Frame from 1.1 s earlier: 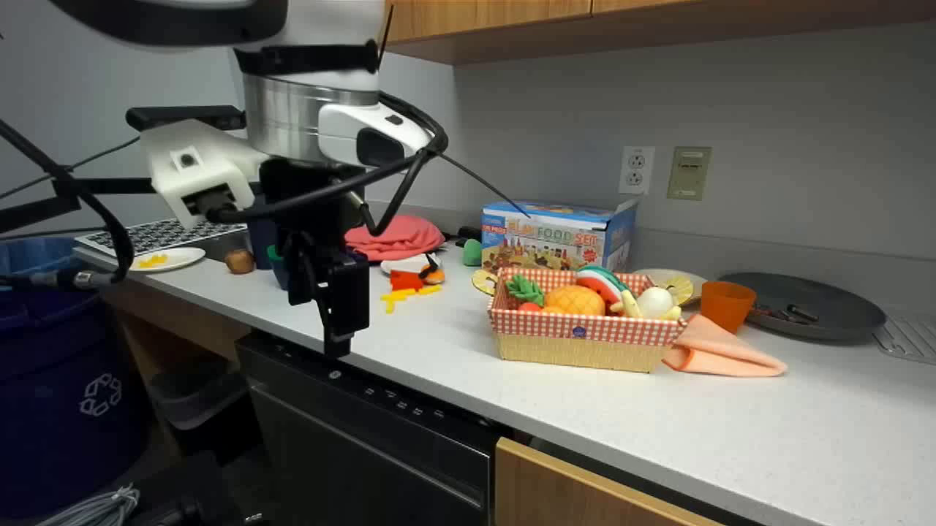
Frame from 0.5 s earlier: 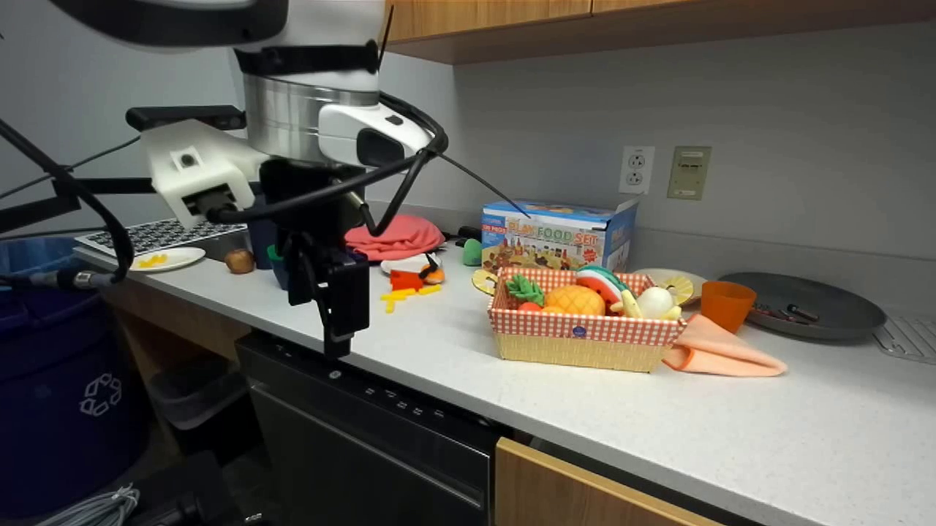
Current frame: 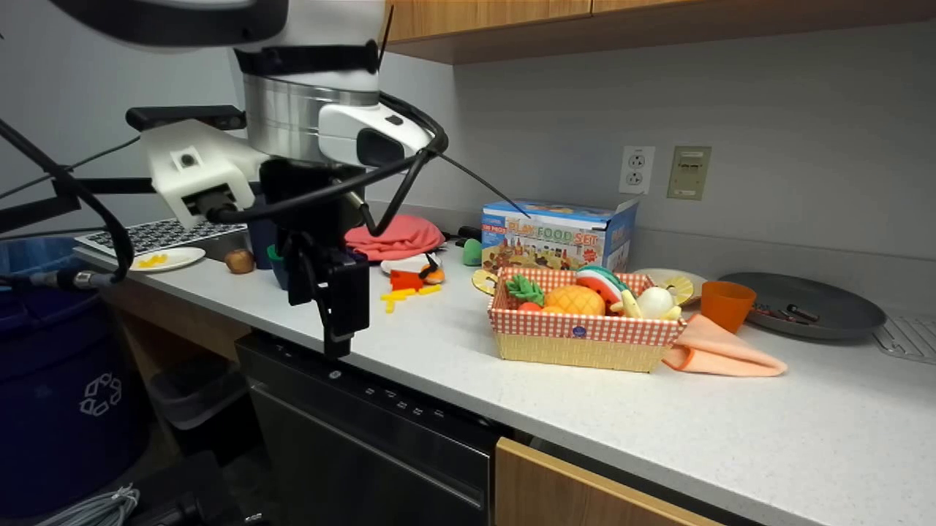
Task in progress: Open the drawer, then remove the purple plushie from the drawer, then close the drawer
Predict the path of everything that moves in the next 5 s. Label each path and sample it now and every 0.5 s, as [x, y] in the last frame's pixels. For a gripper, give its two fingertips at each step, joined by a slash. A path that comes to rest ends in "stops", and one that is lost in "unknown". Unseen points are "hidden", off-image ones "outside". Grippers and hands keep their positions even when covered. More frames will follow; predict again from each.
black two-finger gripper: [325, 320]/[338, 352] [374, 329]/[420, 367] [425, 346]/[496, 387] [477, 374]/[562, 415] [502, 411]/[599, 467] [527, 418]/[623, 473] [535, 420]/[627, 472] [534, 445]/[630, 497] [582, 507]/[684, 525] [603, 470]/[697, 525] [598, 474]/[684, 525]

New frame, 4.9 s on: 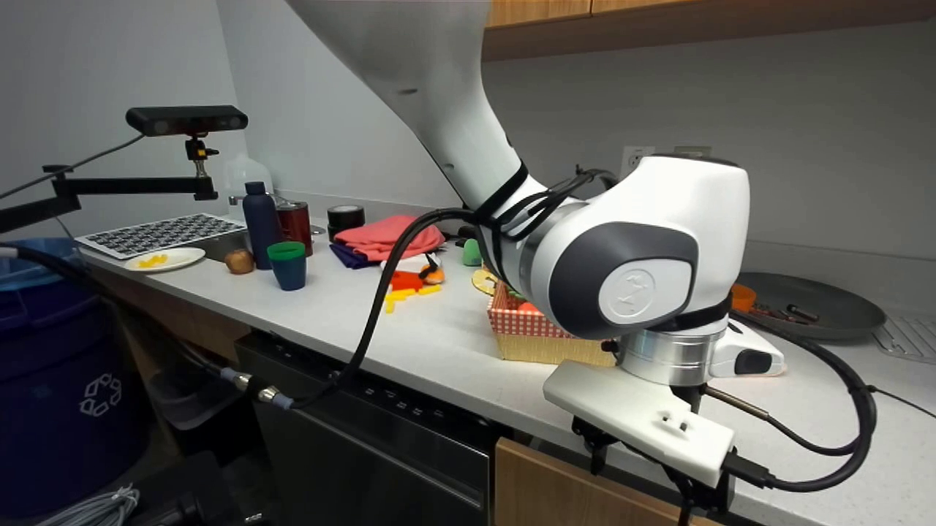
black two-finger gripper: [595, 472]/[682, 525] [604, 479]/[689, 525] [607, 481]/[693, 525] [583, 506]/[671, 525] [581, 512]/[667, 525] [577, 505]/[660, 525] [569, 514]/[652, 525] [569, 514]/[652, 525] [588, 509]/[673, 525] [602, 514]/[692, 525] [589, 500]/[688, 525]

